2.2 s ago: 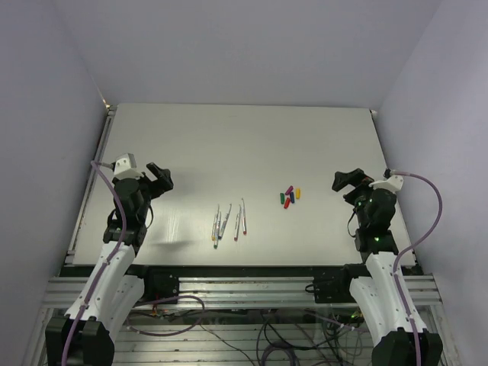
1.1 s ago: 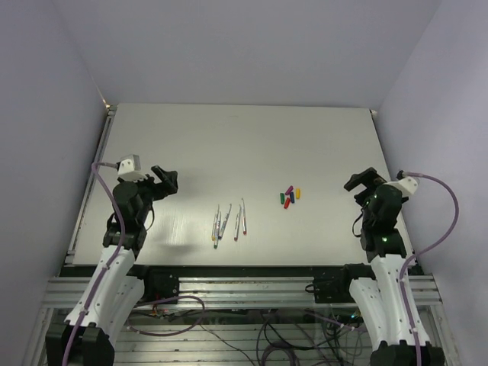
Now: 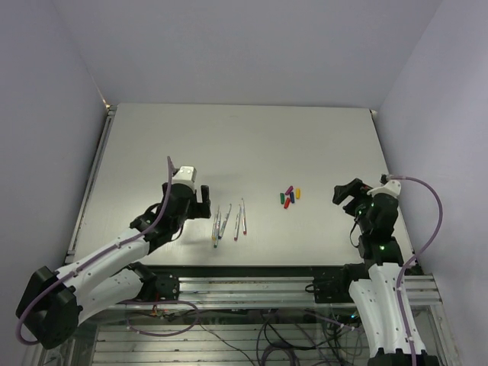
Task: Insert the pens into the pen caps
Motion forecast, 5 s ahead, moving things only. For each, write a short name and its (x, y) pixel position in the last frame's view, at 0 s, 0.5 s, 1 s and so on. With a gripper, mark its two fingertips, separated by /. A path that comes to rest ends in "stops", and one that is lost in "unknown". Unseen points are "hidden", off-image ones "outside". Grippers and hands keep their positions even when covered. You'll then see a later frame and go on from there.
robot's left gripper: (185, 199)/(209, 202) (188, 202)/(211, 204) (184, 195)/(208, 197) (178, 196)/(202, 195) (180, 198)/(203, 197) (189, 206)/(207, 206) (197, 214)/(215, 216) (200, 217)/(216, 220) (201, 218)/(217, 221) (202, 220)/(216, 223) (203, 222)/(214, 224)
robot's right gripper: (337, 187)/(356, 196) (335, 185)/(356, 199) (333, 176)/(355, 188) (337, 168)/(359, 181) (342, 172)/(360, 182) (345, 174)/(360, 181) stops

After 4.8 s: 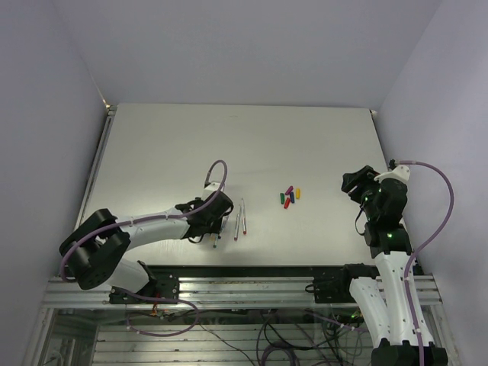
white pen with yellow end: (215, 225) hidden (214, 221) (214, 221) (214, 221) (214, 215) hidden (224, 208) (228, 209) stops
robot's left gripper: (203, 222)/(215, 224) (203, 225)/(212, 227) (211, 222)/(214, 223) (210, 224)/(215, 225) (213, 225)/(213, 225) (211, 219)/(211, 219) (218, 210)/(218, 210) (225, 212)/(225, 212) (228, 214)/(228, 214) stops
robot's right gripper: (346, 174)/(359, 181) (346, 174)/(359, 181) (346, 174)/(359, 181) (346, 175)/(359, 181) (347, 177)/(357, 183) (342, 181)/(351, 186) (308, 187)/(317, 189) (298, 182)/(307, 183) (296, 186)/(305, 187) stops

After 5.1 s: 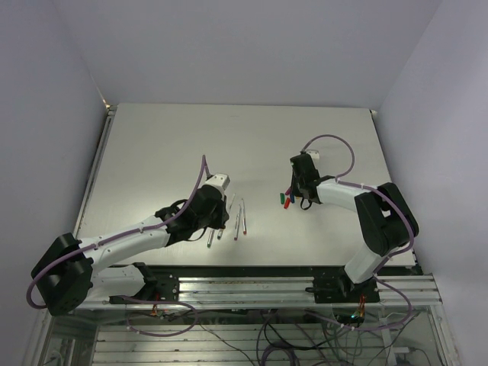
white pen with yellow end: (229, 210) (229, 210) (232, 212) (258, 210) (277, 210) (284, 205) (284, 203) (284, 202) (282, 202) (278, 204) (275, 205)
yellow pen cap: (297, 194) hidden hidden (302, 174) (297, 169) (294, 175) (291, 175) (290, 175) (287, 180) (280, 184) (276, 186)
robot's left gripper: (227, 216)/(227, 216) (227, 217)/(227, 217) (231, 216)/(231, 216) (256, 215)/(256, 215) (276, 215)/(276, 215) (282, 212)/(282, 212) (282, 210)/(282, 210) (282, 208)/(282, 208) (282, 207)/(282, 207) (279, 206)/(279, 206) (276, 205)/(276, 205)
robot's right gripper: (295, 189)/(302, 190) (298, 189)/(299, 189) (303, 179)/(305, 179) (303, 166)/(304, 166) (300, 160)/(301, 160) (296, 166)/(296, 166) (293, 166)/(294, 166) (293, 167)/(293, 166) (290, 172)/(291, 171) (281, 176)/(282, 176) (277, 179)/(278, 179)

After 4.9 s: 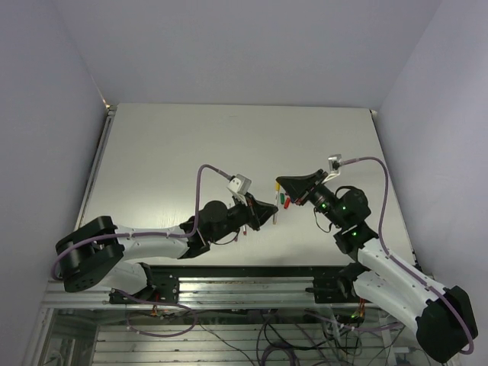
white pen with yellow end: (275, 205) (271, 207) (262, 202) (243, 188) (213, 174) hidden (214, 175) stops
yellow pen cap: (277, 185) (272, 188) (264, 183) (244, 170) (214, 158) hidden hidden hidden (217, 162) stops
robot's left gripper: (276, 205)/(276, 205) (271, 205)/(271, 205) (263, 201)/(263, 201) (245, 196)/(245, 196) (213, 175)/(213, 175) (209, 179)/(209, 179) (212, 178)/(216, 179) (211, 176)/(218, 177) (206, 188)/(213, 189) (209, 217)/(217, 218) (206, 229)/(214, 230)
robot's right gripper: (278, 179)/(279, 178) (271, 182)/(272, 182) (265, 178)/(266, 177) (262, 163)/(284, 158) (290, 156)/(309, 158) (299, 162)/(315, 165) (298, 167)/(317, 170) (303, 176)/(323, 181) (306, 182)/(326, 189) (306, 187)/(323, 193) (304, 188)/(321, 193)

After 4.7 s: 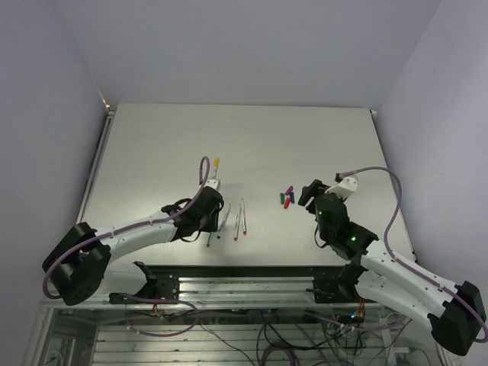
white pen with green end: (213, 228) (213, 228) (213, 227) (215, 226) (215, 224) (214, 219) (224, 217) (232, 218) stops
robot's left gripper: (209, 222)/(217, 223) (207, 231)/(214, 233) (208, 233)/(214, 233) (212, 232)/(212, 232) (213, 230)/(213, 230) (213, 217)/(213, 217) (223, 221)/(223, 221) (232, 223)/(232, 223) stops
robot's right gripper: (305, 187)/(322, 193) (303, 187)/(319, 193) (302, 187)/(318, 193) (302, 187)/(318, 192) (301, 188)/(315, 192) (287, 182)/(299, 184) (283, 191)/(289, 192) (280, 197)/(286, 197) (279, 197)/(284, 197) (279, 197)/(282, 197) (277, 194)/(280, 194)

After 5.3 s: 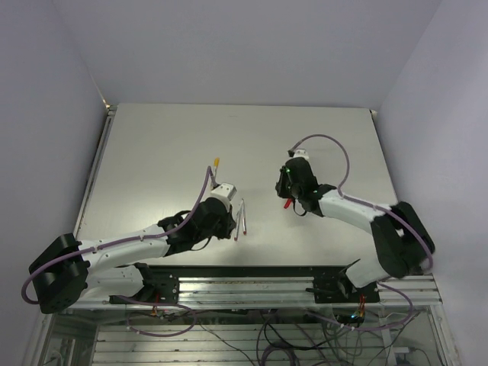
white pen with green end: (236, 219) (264, 210) (272, 202) (275, 201) (275, 199) (275, 198) (275, 196) (273, 196) (270, 197) (265, 195) (255, 175)
green pen cap: hidden (286, 166) (284, 167) (283, 168) (283, 169) (282, 169) (280, 172) (276, 175) (272, 177) (266, 177) (253, 158)
robot's left gripper: (235, 223)/(235, 223) (262, 215)/(262, 215) (273, 208)/(273, 208) (274, 208)/(274, 208) (274, 206)/(274, 206) (274, 204)/(274, 204) (274, 202)/(274, 202) (273, 200)/(273, 200) (270, 200)/(270, 200) (265, 200)/(265, 200) (257, 180)/(257, 180)
robot's right gripper: (277, 187)/(280, 187) (285, 167)/(287, 167) (284, 166)/(286, 166) (283, 168)/(284, 168) (282, 169)/(284, 169) (282, 170)/(283, 169) (280, 173)/(281, 172) (275, 176)/(276, 175) (271, 180)/(273, 179) (265, 183)/(266, 182) (258, 195)/(260, 194)

